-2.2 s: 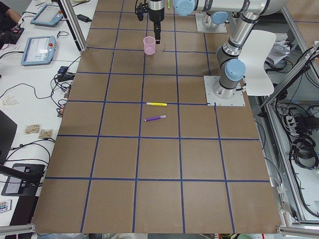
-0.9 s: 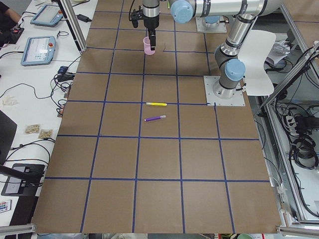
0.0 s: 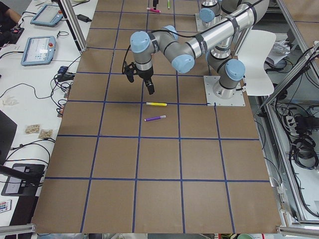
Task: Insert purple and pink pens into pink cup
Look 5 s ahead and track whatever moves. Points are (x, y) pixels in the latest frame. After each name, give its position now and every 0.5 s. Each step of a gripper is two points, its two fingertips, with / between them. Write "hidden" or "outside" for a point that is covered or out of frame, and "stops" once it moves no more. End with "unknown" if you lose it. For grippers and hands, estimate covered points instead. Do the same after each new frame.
purple pen: (155, 118) (155, 118) (155, 118) (155, 118) (155, 117) (154, 114) (151, 111) (149, 107) (144, 96) (138, 82) (133, 69)
pink pen: (154, 10) (154, 10) (154, 10) (153, 9) (151, 7) (150, 8) (150, 15) (150, 22) hidden hidden hidden
left gripper: (152, 94)/(149, 87) (151, 105)/(146, 98) (149, 117)/(144, 109) (148, 124)/(143, 116) (147, 122)/(144, 117) (145, 120)/(143, 116) (142, 115)/(141, 112) (139, 110)/(138, 107) (134, 98)/(133, 95) (128, 83)/(128, 80) (123, 68)/(124, 66)
right gripper: (154, 10)/(156, 6) (155, 11)/(157, 7) (156, 11)/(157, 9) (156, 11)/(157, 9) (155, 8)/(155, 6) (154, 10)/(154, 8) (154, 16)/(154, 14) (154, 22)/(154, 20) outside outside outside

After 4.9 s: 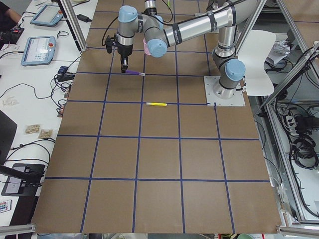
purple pen: (134, 73) (132, 60) (135, 48) (138, 37) (142, 37) (146, 37) (148, 39) (149, 42) stops
left gripper: (124, 72)/(124, 70) (122, 59)/(123, 57) (125, 48)/(127, 45) (130, 36)/(131, 34) (134, 36)/(136, 34) (139, 36)/(141, 33) (141, 37)/(144, 33) (143, 39)/(147, 33) (145, 41)/(149, 33) (143, 43)/(145, 36) (141, 46)/(141, 39)

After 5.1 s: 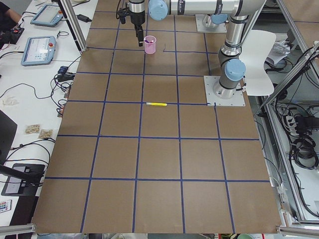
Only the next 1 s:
left gripper: (141, 46)/(141, 39) (149, 46)/(148, 39) (156, 45)/(156, 38)

